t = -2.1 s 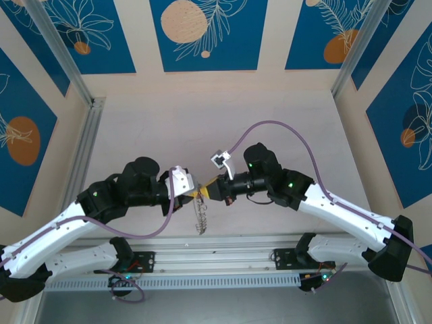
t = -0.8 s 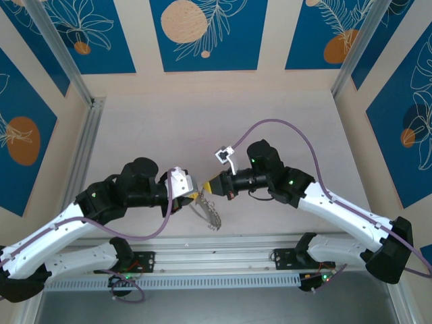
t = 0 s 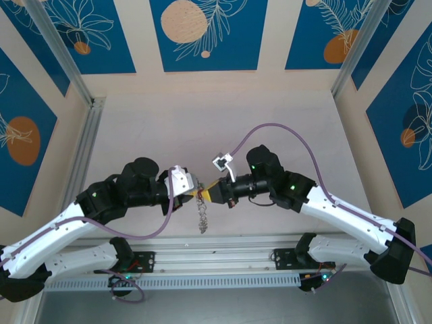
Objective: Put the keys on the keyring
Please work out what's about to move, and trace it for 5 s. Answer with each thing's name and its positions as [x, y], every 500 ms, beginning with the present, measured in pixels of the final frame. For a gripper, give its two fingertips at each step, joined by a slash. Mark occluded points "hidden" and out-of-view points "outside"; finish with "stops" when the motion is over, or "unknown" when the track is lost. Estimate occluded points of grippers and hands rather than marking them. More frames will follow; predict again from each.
large metal keyring with small rings: [202, 209] [202, 209] [202, 209] [204, 207] [206, 206] [204, 208] [203, 209] [202, 210] [202, 213] stops
key with red tag: [200, 194] [199, 193] [199, 193] [199, 193] [200, 194] [200, 195] [201, 197] [203, 200] [204, 202] [202, 202] [201, 199]
key with black tag: [201, 193] [201, 192] [201, 192] [201, 192] [201, 192] [200, 192] [203, 193] [205, 193] [208, 196] [210, 206] [206, 203]
robot's left gripper: [196, 191]/[196, 191] [196, 191]/[196, 192] [196, 192]/[196, 192] [197, 193]/[197, 193] [198, 195]/[198, 195] stops
robot's right gripper: [203, 194]/[203, 194] [201, 191]/[201, 191] [202, 189]/[202, 189] [202, 189]/[202, 189] [202, 189]/[202, 189] [202, 190]/[202, 190] [202, 190]/[202, 190] [205, 186]/[206, 186] [213, 194]/[213, 194] [217, 195]/[217, 195] [208, 199]/[208, 198]

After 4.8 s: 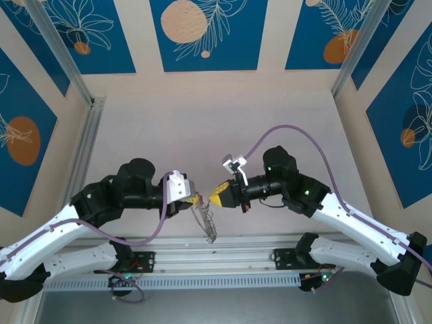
large metal keyring with small rings: [203, 218] [201, 210] [202, 211] [207, 213] [204, 211] [203, 211] [203, 212] [205, 216] [205, 218] [210, 218] [213, 216]
key with red tag: [200, 202] [203, 196] [203, 197] [205, 199] [205, 198] [205, 198] [205, 200] [206, 204] [208, 207] [213, 206] [217, 203]
key with black tag: [207, 207] [205, 198] [204, 198] [206, 199] [207, 200] [207, 202] [210, 205] [216, 206] [215, 208] [216, 208] [217, 202]
robot's left gripper: [197, 199]/[197, 199] [200, 197]/[200, 198] [200, 197]/[200, 197] [200, 196]/[200, 196] [200, 196]/[200, 196] [201, 195]/[201, 195] [200, 196]/[200, 196] [200, 202]/[200, 202] [203, 203]/[203, 204] [208, 198]/[208, 199] [212, 197]/[211, 197]
robot's right gripper: [211, 198]/[211, 198] [205, 199]/[205, 199] [205, 196]/[205, 196] [207, 193]/[207, 193] [208, 195]/[208, 195] [207, 199]/[207, 199] [215, 198]/[215, 198] [218, 201]/[218, 201] [215, 202]/[215, 202] [217, 205]/[217, 205] [220, 199]/[220, 199]

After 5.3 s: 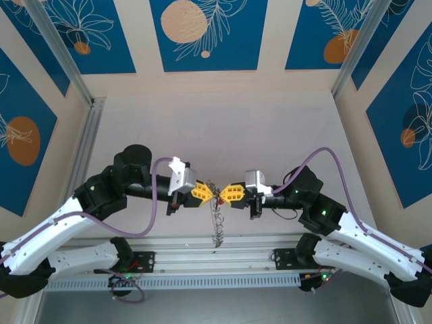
robot's right gripper: [220, 195]/[220, 195] [220, 194]/[220, 194] [221, 194]/[221, 194] [221, 194]/[221, 193] [221, 194]/[221, 194] [220, 194]/[220, 194] [223, 194]/[223, 194] [222, 195]/[222, 195] [222, 194]/[222, 194] [218, 191]/[218, 191] [219, 183]/[219, 183]

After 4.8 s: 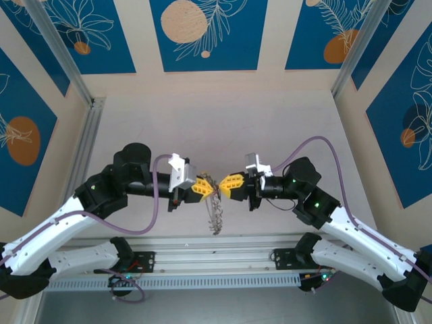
large metal keyring with small rings: [213, 205] [216, 212] [215, 206] [213, 207] [213, 210] [213, 207] [213, 204] [213, 204] [213, 206] [209, 209] [203, 207]
key with red tag: [216, 193] [217, 196] [217, 194] [216, 196] [215, 199] [215, 196] [215, 194] [215, 193] [215, 193] [211, 194] [204, 192]
key with black tag: [219, 192] [217, 191] [218, 194] [219, 198] [220, 197] [219, 197] [219, 197] [217, 193] [216, 191] [223, 191] [225, 201]
robot's left gripper: [212, 191]/[212, 191] [211, 191]/[211, 192] [213, 191]/[213, 192] [213, 193]/[213, 193] [212, 192]/[212, 193] [211, 191]/[211, 191] [211, 190]/[211, 190] [211, 190]/[211, 190] [211, 190]/[211, 190] [207, 188]/[207, 189] [200, 190]/[200, 190]
robot's right gripper: [220, 186]/[220, 186] [224, 186]/[224, 186] [220, 193]/[220, 193] [218, 191]/[218, 191] [218, 190]/[218, 190] [221, 192]/[221, 192] [217, 192]/[217, 192] [216, 189]/[216, 189] [216, 186]/[216, 186] [225, 179]/[225, 179] [229, 201]/[229, 201]

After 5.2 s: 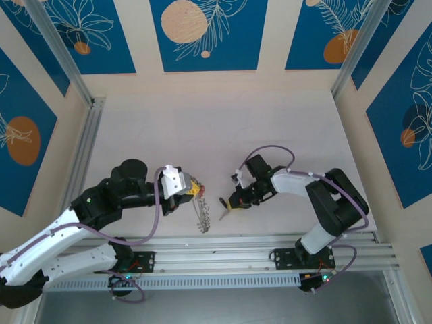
large metal keyring with small rings: [201, 206] [201, 205] [200, 206] [200, 206] [200, 205] [200, 205] [200, 205] [201, 203] [201, 202] [199, 201] [195, 199]
key with black tag: [224, 208] [220, 204] [219, 202] [218, 202] [218, 202] [218, 201] [218, 201] [217, 201] [216, 201] [215, 203] [215, 207]
robot's left gripper: [199, 189]/[199, 189] [197, 187]/[197, 188] [196, 187]/[197, 187] [196, 186]/[196, 187] [196, 186]/[196, 186] [196, 186]/[196, 186] [196, 186]/[196, 186] [196, 185]/[196, 185] [196, 184]/[196, 184] [196, 183]/[196, 183] [194, 181]/[194, 182]
robot's right gripper: [229, 208]/[229, 208] [223, 199]/[223, 199] [223, 195]/[232, 193] [225, 207]/[234, 205] [226, 207]/[232, 204] [222, 202]/[226, 200] [219, 194]/[221, 192] [219, 204]/[223, 201] [220, 203]/[224, 200] [223, 200]/[223, 200] [218, 193]/[218, 193]

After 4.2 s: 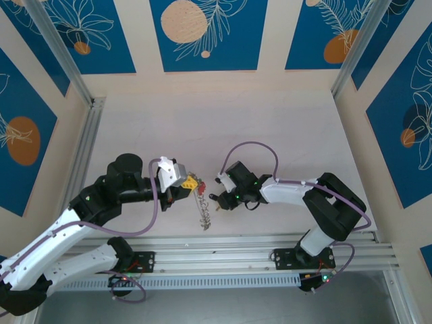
large metal keyring with small rings: [201, 202] [197, 200] [193, 198] [191, 198] [196, 200] [199, 203] [198, 205] [196, 206] [198, 211] stops
key with red tag: [202, 188] [198, 187] [194, 185] [192, 185] [195, 186] [198, 191] [198, 193] [197, 194] [198, 197] stops
key with black tag: [215, 200] [215, 205] [215, 209] [214, 213] [211, 216] [205, 208] [200, 201] [199, 200] [201, 200] [201, 201] [197, 202]
robot's left gripper: [196, 184]/[196, 184] [196, 183]/[196, 183] [188, 179]/[188, 180] [187, 180]/[187, 180] [188, 182]/[188, 182] [192, 187]/[192, 187] [195, 191]/[195, 191] stops
robot's right gripper: [221, 202]/[224, 200] [222, 199]/[222, 199] [215, 202]/[215, 202] [216, 210]/[216, 210] [217, 211]/[217, 211] [205, 204]/[205, 204] [200, 196]/[200, 196] stops

